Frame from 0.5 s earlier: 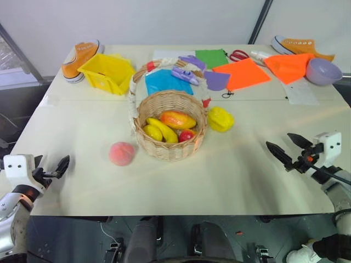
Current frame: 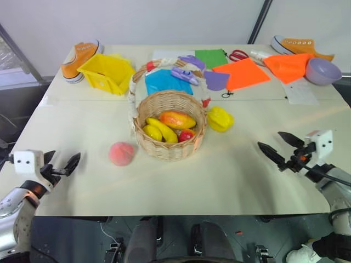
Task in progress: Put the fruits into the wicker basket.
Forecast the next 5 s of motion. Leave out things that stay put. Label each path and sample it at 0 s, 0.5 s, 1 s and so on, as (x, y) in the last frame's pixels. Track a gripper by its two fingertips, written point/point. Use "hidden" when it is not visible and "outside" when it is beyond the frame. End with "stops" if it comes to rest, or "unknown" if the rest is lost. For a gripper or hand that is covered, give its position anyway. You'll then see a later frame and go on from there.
pink peach: (122, 153) (121, 152) (120, 150) (146, 126) (171, 118) (162, 115) (161, 115) (155, 115) (155, 114) (155, 113) (197, 106)
yellow starfruit: (220, 119) (220, 119) (220, 119) (223, 120) (225, 120) (226, 120) (226, 120) (216, 138) (184, 129) (167, 127) (201, 118)
wicker basket: (170, 118) (170, 118) (170, 118) (173, 118) (175, 118) (176, 118) (175, 118) (169, 118) (169, 118) (169, 118) (208, 113)
orange mango: (178, 120) (178, 120) (178, 120) (181, 120) (182, 120) (183, 119) (182, 119) (177, 119) (177, 119) (178, 118) (217, 116)
yellow banana: (165, 130) (165, 130) (165, 130) (167, 130) (169, 130) (170, 130) (169, 130) (165, 130) (165, 130) (165, 130) (202, 124)
left gripper: (55, 151)/(80, 152) (81, 145)/(101, 153) (107, 140)/(121, 153) (138, 115)/(153, 131) (166, 109)/(181, 132) (161, 120)/(172, 146) (165, 118)/(178, 145) (137, 114)/(151, 136) (139, 115)/(152, 138) (143, 117)/(157, 140) (145, 116)/(160, 139)
right gripper: (257, 142)/(278, 132) (232, 160)/(247, 141) (207, 178)/(216, 150) (207, 176)/(216, 147) (212, 159)/(223, 136) (214, 125)/(229, 113) (222, 121)/(233, 114) (213, 144)/(225, 126) (195, 125)/(209, 108) (194, 109)/(210, 95) (233, 103)/(245, 98)

